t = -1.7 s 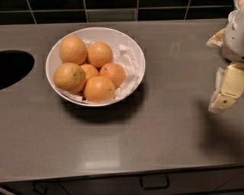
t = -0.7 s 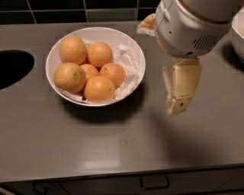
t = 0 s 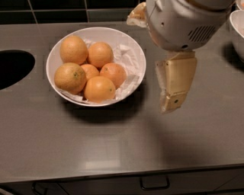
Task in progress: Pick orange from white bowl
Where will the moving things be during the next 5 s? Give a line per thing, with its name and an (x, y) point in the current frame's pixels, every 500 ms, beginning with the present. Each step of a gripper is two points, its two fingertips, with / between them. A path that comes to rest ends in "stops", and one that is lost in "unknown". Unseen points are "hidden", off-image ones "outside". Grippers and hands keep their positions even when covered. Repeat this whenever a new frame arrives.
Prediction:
robot gripper: (128, 22)/(165, 112) (97, 20)/(142, 108) (80, 21)/(128, 106) (69, 28)/(117, 103) (63, 31)/(111, 101) (59, 34)/(106, 100) (64, 39)/(107, 102) (70, 42)/(109, 103) (69, 42)/(108, 100) (67, 38)/(106, 97) (63, 31)/(98, 90)

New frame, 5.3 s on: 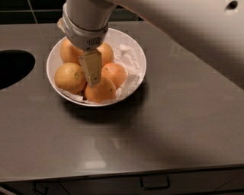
robot gripper: (59, 26)/(93, 86) (52, 29)/(88, 84) (46, 33)/(84, 85) (45, 36)/(83, 87) (45, 38)/(83, 91) (50, 46)/(79, 89) (50, 46)/(77, 88) (47, 47)/(78, 89) (47, 50)/(79, 90) (49, 54)/(79, 91) (51, 56)/(80, 92)

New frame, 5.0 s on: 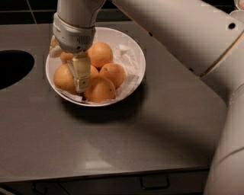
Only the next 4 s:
large orange: (70, 78) (70, 78) (70, 78) (70, 78) (69, 78) (67, 77) (65, 75) (65, 72) (65, 71)
robot gripper: (51, 56)/(80, 92) (53, 59)/(81, 93) (55, 62)/(79, 93) (57, 66)/(77, 92) (58, 66)/(77, 92) (56, 64)/(75, 90) (54, 62)/(74, 89) (53, 57)/(75, 88) (53, 55)/(77, 90)

